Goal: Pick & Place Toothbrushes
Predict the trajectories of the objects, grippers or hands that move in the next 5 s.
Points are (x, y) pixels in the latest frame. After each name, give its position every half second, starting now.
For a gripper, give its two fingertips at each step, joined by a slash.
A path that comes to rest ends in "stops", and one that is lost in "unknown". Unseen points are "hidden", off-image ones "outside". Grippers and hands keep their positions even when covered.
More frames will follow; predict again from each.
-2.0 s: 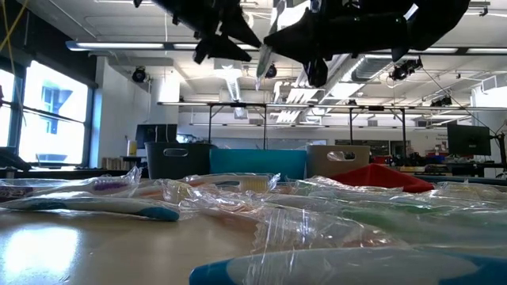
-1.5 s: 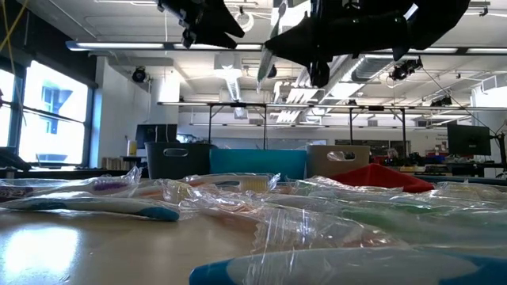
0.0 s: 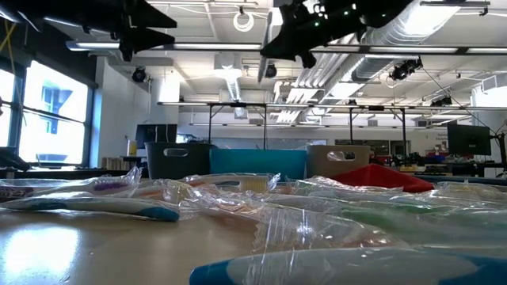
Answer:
wrapped green and white toothbrush: (265, 46) (245, 83) (254, 116) (253, 130) (253, 133) (253, 136) hidden hidden hidden hidden hidden
robot's left gripper: (176, 39)/(178, 25) (168, 40)/(170, 27) (168, 42)/(169, 29) (167, 47)/(168, 35) (166, 48)/(168, 36) (166, 51)/(167, 38) (165, 48)/(166, 35) (164, 50)/(165, 37) (164, 52)/(166, 35) (164, 52)/(166, 35) (163, 56)/(165, 39)
robot's right gripper: (262, 54)/(262, 55) (244, 89)/(244, 89) (255, 123)/(256, 123) (258, 140)/(259, 140) (264, 149)/(264, 149) (261, 150)/(262, 150) (264, 148)/(269, 145) (261, 98)/(264, 98) (252, 52)/(254, 55) (242, 36)/(244, 40) (275, 27)/(276, 28)

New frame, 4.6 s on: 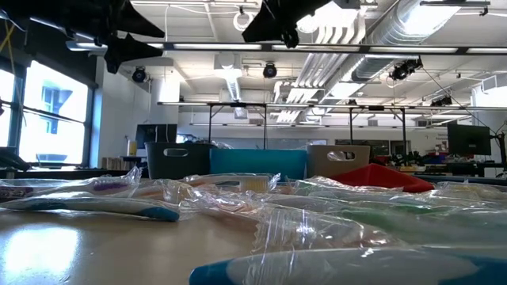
robot's left gripper: (164, 53)/(166, 36) (163, 56)/(165, 39) (162, 58)/(164, 42) (161, 59)/(164, 43) (161, 59)/(164, 43) (161, 59)/(164, 43) (161, 59)/(164, 43) (161, 59)/(164, 43) (161, 59)/(164, 43) (160, 62)/(162, 47) (160, 63)/(162, 48)
robot's right gripper: (246, 35)/(247, 38) (280, 27)/(280, 28) (291, 34)/(291, 34) (305, 49)/(305, 50) (401, 71)/(401, 71) (427, 55)/(428, 56) (469, 43)/(470, 43) outside outside outside outside

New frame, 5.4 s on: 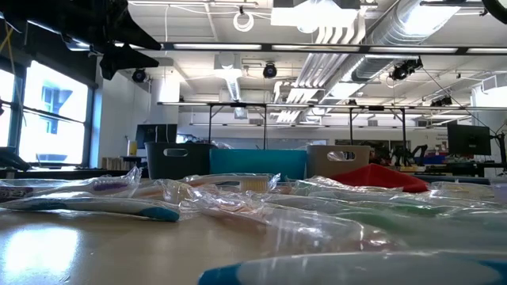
wrapped purple toothbrush: (501, 192) (501, 192) (458, 156) (414, 121) (371, 85) (366, 117) (360, 149) (349, 156) (330, 152) (300, 128) (277, 119)
wrapped blue and white toothbrush: (363, 269) (371, 269) (364, 243) (358, 217) (351, 192) (340, 206) (330, 221) (324, 222) stops
robot's left gripper: (160, 64)/(162, 48) (158, 66)/(161, 51) (158, 67)/(160, 52) (158, 67)/(160, 52) (158, 67)/(160, 52) (158, 67)/(160, 52) (157, 68)/(160, 53) (157, 69)/(159, 55) (154, 74)/(157, 60) stops
robot's right gripper: outside outside outside outside (389, 106)/(390, 106) (383, 123)/(385, 123) (401, 165)/(402, 165) (390, 174)/(392, 174) (369, 173)/(370, 173) (335, 134)/(336, 134) (304, 139)/(304, 139)

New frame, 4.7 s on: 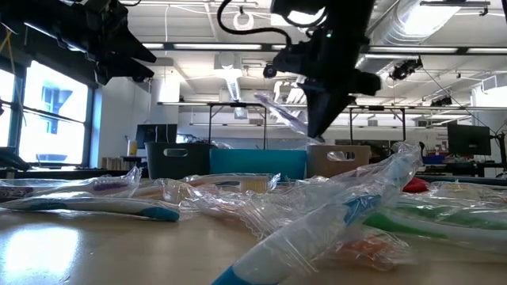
wrapped purple toothbrush: (288, 118) (270, 120) (254, 125) (247, 134) (247, 139) hidden hidden hidden hidden hidden hidden
robot's right gripper: (316, 135)/(316, 135) (296, 141)/(297, 141) (283, 141)/(283, 141) (279, 153)/(280, 153) (281, 154)/(282, 153) (277, 130)/(280, 130) (244, 85)/(245, 87) (228, 63)/(230, 66) (221, 41)/(222, 42) (247, 57)/(247, 57) (281, 40)/(281, 40)

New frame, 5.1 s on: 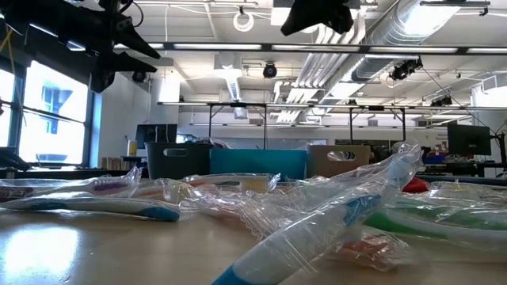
wrapped blue and white toothbrush: (324, 222) (324, 222) (324, 222) (324, 222) (324, 222) (324, 222) (324, 222) (335, 223) (341, 224) stops
wrapped orange and white toothbrush: (195, 185) (195, 185) (195, 185) (195, 185) (195, 185) (195, 185) (195, 185) (191, 187) (189, 187) (189, 188) (182, 153)
robot's left gripper: (158, 68)/(161, 57) (161, 36)/(160, 21) (157, 51)/(158, 35) (179, 36)/(180, 19) (179, 71)/(182, 60) (167, 119)/(168, 113) (139, 166)/(137, 163) (135, 195)/(132, 193) (133, 203)/(129, 201) (130, 204)/(129, 203) (133, 164)/(133, 164)
robot's right gripper: (284, 32)/(284, 32) (294, 39)/(294, 40) (293, 47)/(293, 47) (293, 49)/(293, 49) (294, 52)/(294, 52) (295, 53)/(295, 53) stops

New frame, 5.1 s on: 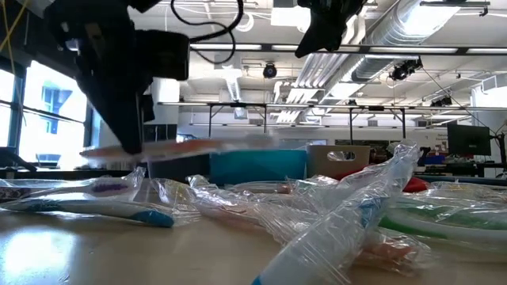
wrapped orange and white toothbrush: (181, 148) (199, 87) (210, 35) (213, 14) (212, 12) (211, 14) (210, 14) (210, 14) (210, 15) (210, 18) (215, 21)
robot's left gripper: (139, 154)/(138, 153) (182, 95)/(182, 95) (205, 38)/(206, 37) (209, 24)/(209, 23) (211, 20)/(211, 19) (210, 24)/(210, 23) (210, 24)/(210, 23) (210, 24)/(210, 22) (210, 26)/(210, 22) (210, 36)/(211, 23) (209, 36)/(210, 23)
robot's right gripper: (298, 56)/(298, 56) (309, 64)/(309, 64) (300, 54)/(300, 55) (259, 3)/(259, 4) outside outside outside outside outside outside outside

